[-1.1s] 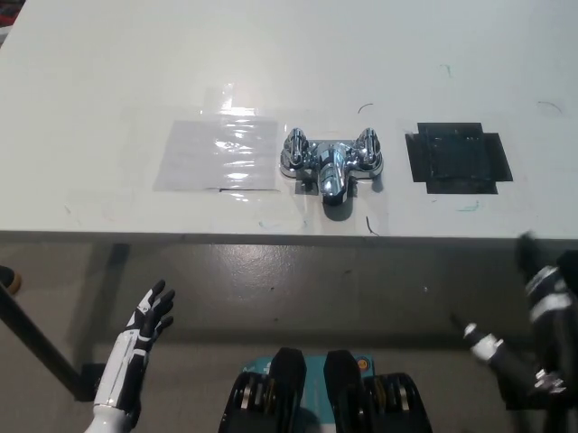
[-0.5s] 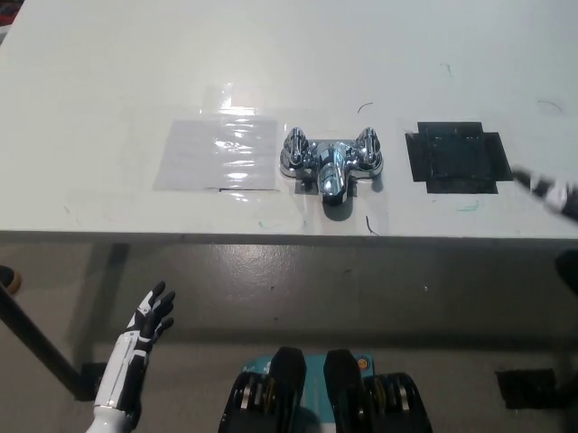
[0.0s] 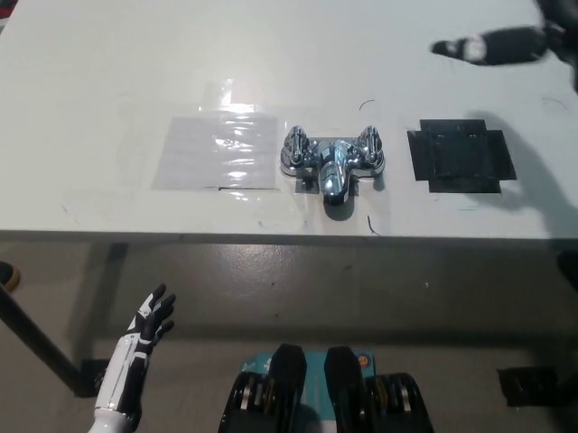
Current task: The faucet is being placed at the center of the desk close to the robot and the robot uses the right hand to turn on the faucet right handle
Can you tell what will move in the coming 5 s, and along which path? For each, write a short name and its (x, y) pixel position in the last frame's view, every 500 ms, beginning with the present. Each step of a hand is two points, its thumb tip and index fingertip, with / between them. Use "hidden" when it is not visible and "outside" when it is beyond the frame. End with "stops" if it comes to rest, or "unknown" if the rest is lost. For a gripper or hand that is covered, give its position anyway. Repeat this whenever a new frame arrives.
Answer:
chrome faucet lever handle: (370, 145) (370, 145) (370, 145) (370, 145) (370, 145) (370, 145) (370, 145) (370, 145) (371, 145) (374, 145) (381, 141)
left robot hand: (163, 286)/(173, 296) (164, 284)/(173, 295) (164, 282)/(174, 292) (165, 281)/(175, 291) (165, 280)/(175, 290) (166, 279)/(176, 289) (166, 278)/(176, 288) (166, 276)/(176, 286) (166, 272)/(176, 283) stops
right robot hand: (433, 48)/(501, 0) (376, 80)/(382, 1) (371, 97)/(356, 8) (367, 102)/(362, 17) (360, 102)/(359, 20) (350, 118)/(348, 39) (353, 136)/(350, 60) (359, 151)/(356, 80) (360, 156)/(361, 91) (364, 152)/(375, 96) (371, 149)/(389, 96)

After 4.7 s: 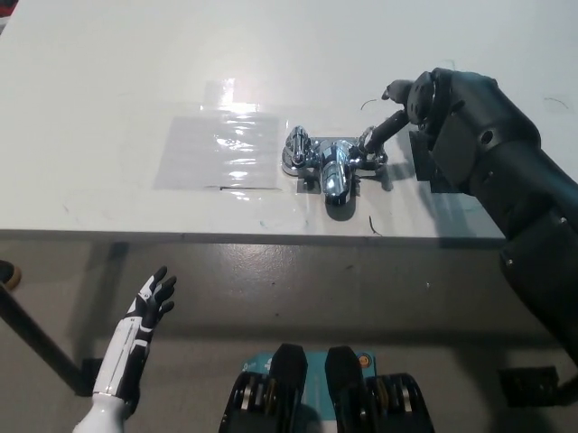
chrome faucet lever handle: (376, 144) (385, 139) (388, 134) (391, 128) (385, 126) stops
left robot hand: (164, 268)/(174, 279) (164, 268)/(174, 279) (164, 268)/(174, 279) (165, 266)/(175, 277) (165, 266)/(175, 276) (165, 266)/(174, 276) (165, 271)/(174, 282) (167, 273)/(176, 284) (167, 266)/(176, 276) (167, 250)/(176, 261) (161, 231)/(170, 242)
right robot hand: (368, 150)/(383, 97) (374, 149)/(393, 94) (380, 144)/(399, 90) (384, 137)/(410, 83) (457, 109)/(476, 54) (518, 45)/(537, 17) (509, 42)/(534, 0) (488, 124)/(504, 48) (476, 189)/(496, 111) (478, 251)/(507, 185) (478, 286)/(506, 233)

